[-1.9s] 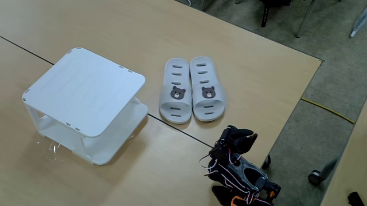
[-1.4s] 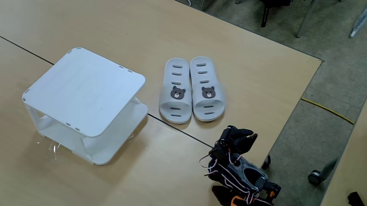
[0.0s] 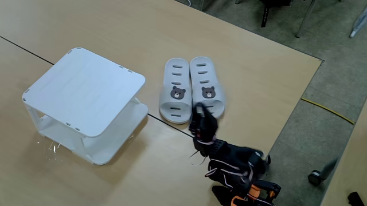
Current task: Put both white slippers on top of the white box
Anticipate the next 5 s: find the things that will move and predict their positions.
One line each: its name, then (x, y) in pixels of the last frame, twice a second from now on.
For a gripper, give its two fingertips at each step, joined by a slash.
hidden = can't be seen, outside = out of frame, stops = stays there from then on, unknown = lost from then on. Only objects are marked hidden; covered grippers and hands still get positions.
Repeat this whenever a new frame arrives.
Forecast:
white slipper with bear face: (176, 90) (176, 90) (176, 90) (176, 90) (175, 87) (174, 85) (176, 68) (179, 48) (181, 27) (107, 71) (93, 87)
black robot gripper: (200, 102)/(196, 105) (182, 110)/(180, 114) (174, 107)/(173, 114) (178, 94)/(175, 103) (177, 87)/(175, 97) (176, 80)/(175, 92) (179, 62)/(178, 73) (184, 40)/(182, 52) (188, 19)/(186, 31) (120, 60)/(125, 72) (106, 74)/(111, 85)

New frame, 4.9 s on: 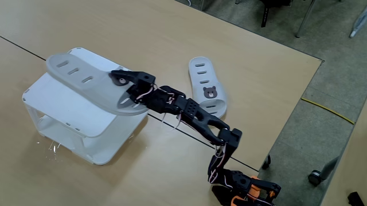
white slipper with bear face: (97, 85) (76, 94) (70, 96) (71, 98) stops
black robot gripper: (111, 72)/(116, 83) (85, 82)/(90, 91) (77, 83)/(81, 95) (78, 83)/(82, 99) (85, 85)/(89, 101) (97, 87)/(101, 101) (121, 85)/(122, 95) (142, 90)/(142, 95) (147, 121)/(147, 125) (170, 118)/(171, 123) (196, 109)/(196, 115)

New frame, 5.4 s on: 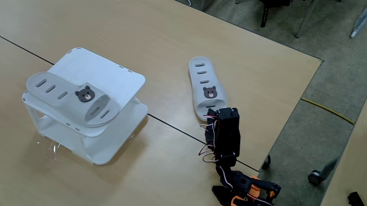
white slipper with bear face: (208, 89) (208, 89) (208, 89) (206, 87) (207, 85) (213, 70) (222, 38) (213, 31) (168, 45) (126, 64) (110, 67)
black robot gripper: (209, 108)/(208, 115) (208, 101)/(206, 111) (204, 87)/(205, 100) (207, 81)/(207, 93) (211, 77)/(210, 89) (215, 61)/(214, 72) (223, 27)/(222, 39) (213, 20)/(212, 33) (170, 35)/(171, 47) (130, 53)/(133, 64) (111, 55)/(115, 66)

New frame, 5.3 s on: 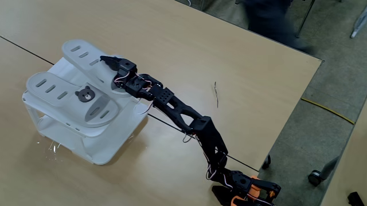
white slipper with bear face: (101, 68) (99, 70) (102, 71) (100, 74) stops
black robot gripper: (100, 57)/(104, 68) (97, 59)/(101, 72) (96, 63)/(100, 80) (92, 69)/(96, 85) (91, 69)/(95, 86) (100, 72)/(103, 89) (117, 75)/(118, 91) (139, 80)/(138, 95) (187, 98)/(183, 104) (232, 117)/(229, 118) (256, 131)/(260, 133)

